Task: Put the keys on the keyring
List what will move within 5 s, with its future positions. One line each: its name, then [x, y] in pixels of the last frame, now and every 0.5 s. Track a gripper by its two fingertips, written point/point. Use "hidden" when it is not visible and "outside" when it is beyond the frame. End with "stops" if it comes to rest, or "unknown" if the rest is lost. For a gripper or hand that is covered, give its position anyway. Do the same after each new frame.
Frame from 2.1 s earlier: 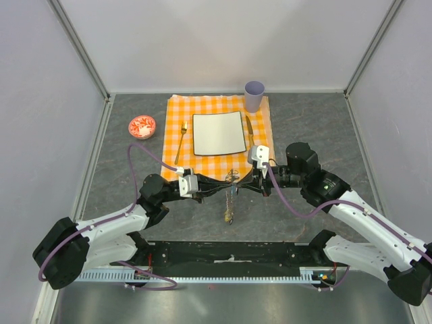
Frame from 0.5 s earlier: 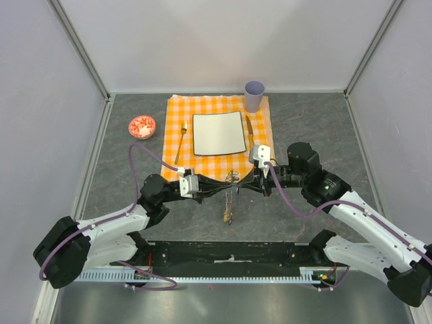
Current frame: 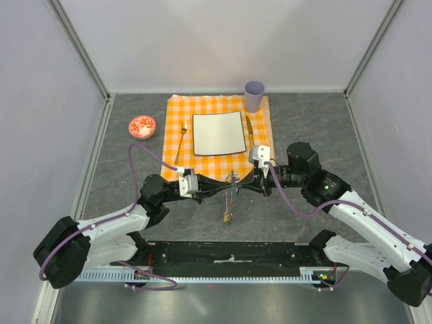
keyring with chain and tagged keys: [229, 196] [230, 196] [231, 196] [232, 197] [231, 198] [229, 199] [228, 209] [229, 215] [234, 216] stops
key with black tag: [238, 190] [237, 190] [236, 190] [237, 190] [236, 190] [236, 191] [233, 196] [231, 198] [230, 199] [231, 200] [232, 202]
robot's left gripper: [232, 185]/[232, 185] [232, 184]/[232, 184] [233, 185]/[233, 185] [234, 185]/[234, 185] [234, 186]/[234, 186] [233, 185]/[233, 185] [231, 191]/[231, 191] [230, 194]/[230, 194] [228, 197]/[228, 197] stops
robot's right gripper: [237, 185]/[237, 185] [236, 185]/[236, 185] [235, 185]/[235, 185] [236, 186]/[236, 186] [236, 187]/[236, 187] [234, 187]/[234, 187] [233, 192]/[233, 192] [227, 198]/[227, 198] [229, 193]/[229, 193] [234, 196]/[234, 196] [232, 197]/[232, 197]

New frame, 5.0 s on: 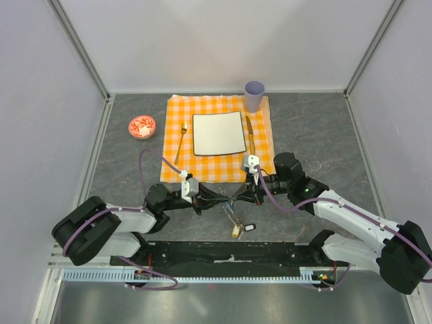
keyring with chain and tagged keys: [234, 217] [234, 217] [234, 217] [234, 217] [234, 218] [235, 219] [236, 218] [236, 217] [234, 216] [231, 213] [228, 208]
robot's left gripper: [229, 199]/[229, 199] [229, 199]/[229, 199] [229, 199]/[229, 199] [229, 200]/[229, 200] [229, 202]/[229, 202] [230, 203]/[230, 203] [230, 203]/[230, 203] [229, 201]/[229, 201] [229, 197]/[229, 197] [228, 194]/[228, 194] [227, 187]/[227, 187]

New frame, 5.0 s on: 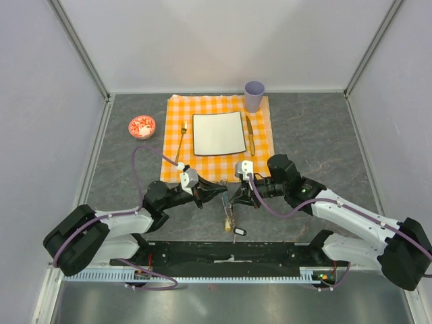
keyring with chain and tagged keys: [228, 209] [225, 206] [221, 204] [218, 203] [215, 201] [215, 201] [215, 201] [216, 203] [217, 204] stops
key with black tag: [232, 207] [239, 204] [248, 204] stops
robot's left gripper: [227, 187]/[227, 187] [228, 188]/[228, 188] [219, 185]/[219, 185] [211, 182]/[211, 182] [212, 183]/[212, 183] [212, 183]/[212, 183] [213, 184]/[213, 184] [214, 186]/[214, 186] stops
robot's right gripper: [230, 201]/[230, 201] [233, 193]/[233, 193] [250, 202]/[250, 202] [253, 207]/[253, 207] [243, 197]/[243, 197] [243, 198]/[244, 198] [242, 198]/[246, 196] [236, 183]/[240, 177] [221, 190]/[222, 182] [218, 192]/[218, 185] [217, 191]/[217, 191]

